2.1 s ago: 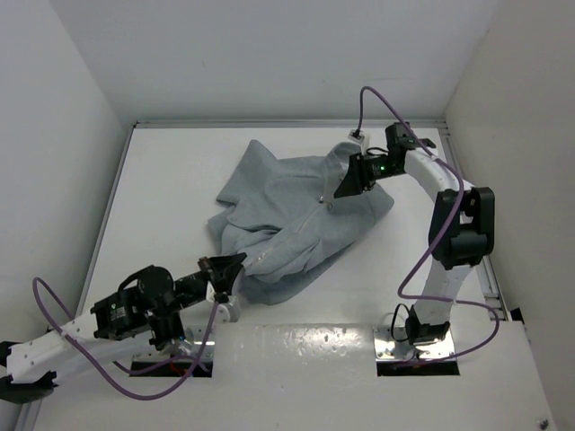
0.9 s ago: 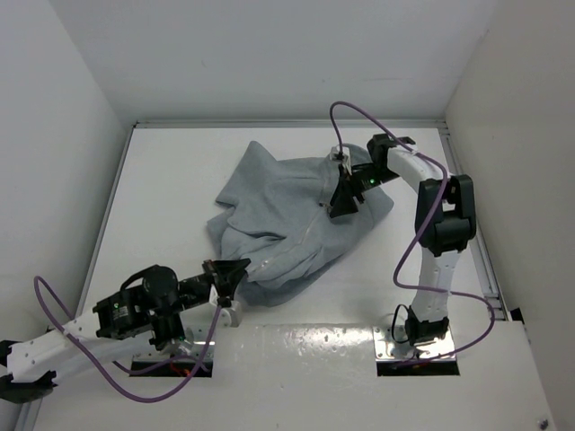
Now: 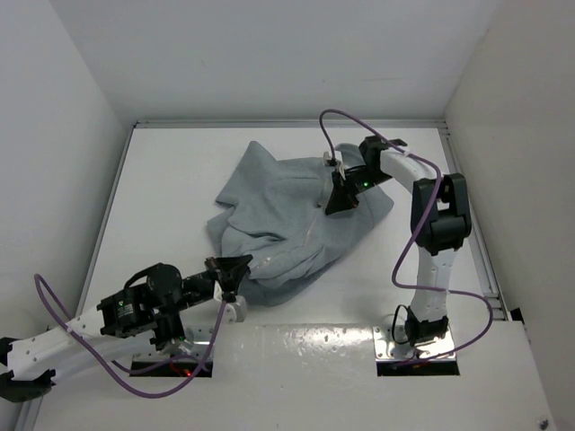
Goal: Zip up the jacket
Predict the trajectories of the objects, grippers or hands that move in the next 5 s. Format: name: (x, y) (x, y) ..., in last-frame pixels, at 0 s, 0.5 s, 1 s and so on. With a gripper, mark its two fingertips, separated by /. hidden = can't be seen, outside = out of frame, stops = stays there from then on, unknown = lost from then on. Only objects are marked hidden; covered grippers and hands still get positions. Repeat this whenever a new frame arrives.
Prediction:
grey zip jacket: (292, 216) (293, 216) (299, 213) (317, 207) (314, 218) (313, 224) (313, 230) (300, 244) (282, 256) (276, 257) (273, 259)
robot's left gripper: (255, 259)/(255, 259) (255, 258)/(255, 258) (247, 253)/(247, 253) (243, 220)/(259, 256) (282, 199)/(301, 227) (304, 204)/(319, 230) (318, 204)/(327, 221) (291, 220)/(292, 222) (271, 230)/(272, 231) (256, 216)/(257, 218) (257, 226)/(258, 228)
robot's right gripper: (326, 213)/(326, 212) (338, 195)/(338, 195) (336, 179)/(336, 179) (369, 170)/(370, 169) (330, 204)/(330, 204) (331, 204)/(331, 204) (333, 208)/(333, 208) (337, 220)/(337, 220) (335, 225)/(335, 225) (368, 226)/(370, 226) (313, 232)/(316, 242)

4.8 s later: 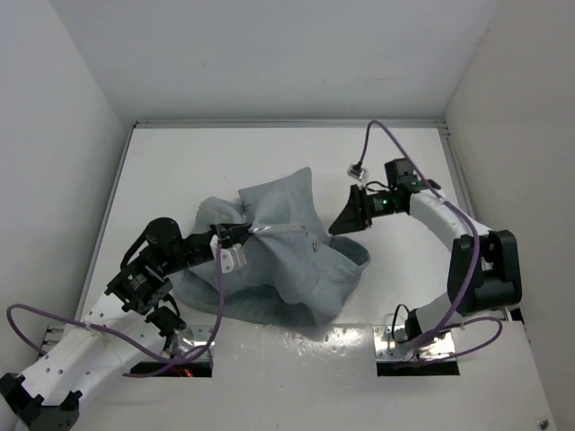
grey zip jacket: (273, 259) (272, 259) (273, 256) (274, 254) (273, 256) (269, 254) (259, 258) (264, 263) (267, 265) stops
robot's left gripper: (256, 225)/(257, 226) (258, 225)/(258, 227) (252, 209)/(252, 211) (251, 208)/(252, 209) (251, 210)/(252, 212) (252, 214)/(252, 215) (235, 211)/(236, 213) (241, 222)/(242, 224) (246, 232)/(246, 234) (233, 275)/(231, 282) (265, 206)/(271, 233)
robot's right gripper: (329, 230)/(332, 231) (297, 213)/(297, 227) (311, 211)/(309, 222) (311, 217)/(310, 219) (320, 216)/(320, 216) (335, 227)/(335, 227) (338, 225)/(342, 230) (289, 225)/(288, 231) (316, 219)/(316, 219) (324, 251)/(325, 250) (327, 282)/(337, 277)

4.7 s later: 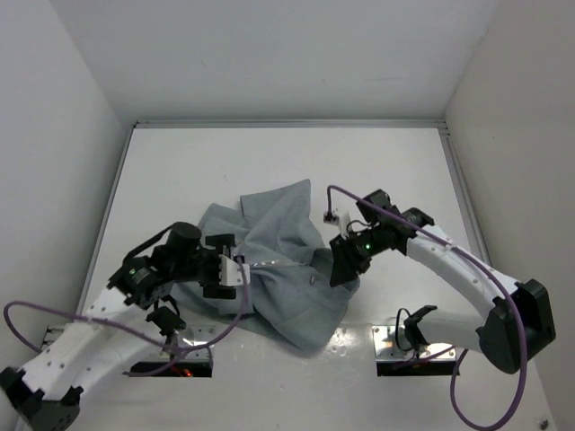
grey zip jacket: (268, 268) (268, 268) (270, 271) (273, 264) (274, 261) (273, 262) (273, 262) (276, 259) (280, 241) (284, 242) (287, 246)
robot's left gripper: (236, 248)/(236, 283) (277, 218)/(281, 235) (291, 234)/(292, 235) (305, 174)/(306, 175) (296, 170)/(299, 183) (307, 220)/(309, 230) (319, 230)/(319, 241) (322, 222)/(322, 222) (326, 159)/(326, 159) (310, 152)/(319, 161) (329, 199)/(332, 220)
robot's right gripper: (330, 283)/(335, 278) (322, 273)/(332, 272) (339, 262)/(343, 264) (342, 186)/(355, 196) (348, 234)/(356, 229) (346, 259)/(350, 247) (351, 274)/(353, 265) (360, 273)/(360, 273) (370, 247)/(370, 247) (382, 242)/(394, 228) (359, 198)/(371, 201)

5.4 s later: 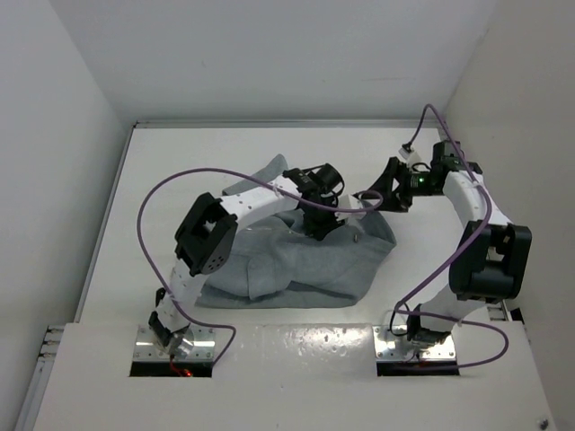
robot's left gripper: (320, 234)/(321, 240) (314, 224)/(314, 225) (317, 216)/(317, 217) (316, 207)/(316, 209) (314, 206)/(314, 207) (314, 202)/(314, 204) (325, 184)/(328, 199) (331, 194)/(333, 213) (336, 188)/(340, 202) (338, 200)/(338, 200) (330, 202)/(330, 202)
robot's right gripper: (362, 197)/(373, 207) (349, 200)/(353, 216) (335, 194)/(334, 201) (336, 205)/(336, 205) (339, 203)/(337, 203) (336, 200)/(336, 200) (341, 196)/(341, 196) (343, 197)/(343, 197) (345, 198)/(345, 198) (345, 199)/(345, 199) (340, 198)/(340, 197)

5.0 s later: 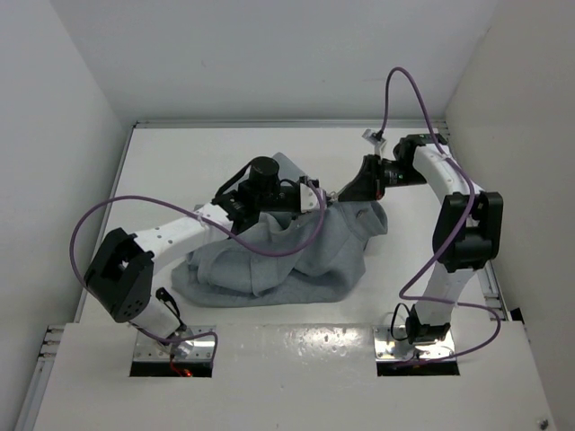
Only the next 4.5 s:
robot's left gripper: (331, 202)/(331, 202) (327, 209)/(327, 210) (329, 209)/(329, 209) (329, 208)/(329, 208) (329, 207)/(329, 208) (330, 206)/(330, 206) (329, 207)/(329, 208) (329, 202)/(329, 203) (322, 203)/(322, 203) (315, 172)/(321, 203)
robot's right gripper: (340, 198)/(340, 197) (349, 189)/(347, 185) (340, 194)/(339, 191) (350, 195)/(349, 193) (341, 206)/(340, 202) (333, 205)/(331, 202) (330, 205)/(330, 203) (341, 196)/(341, 196) (366, 185)/(366, 185) (377, 173)/(378, 169)

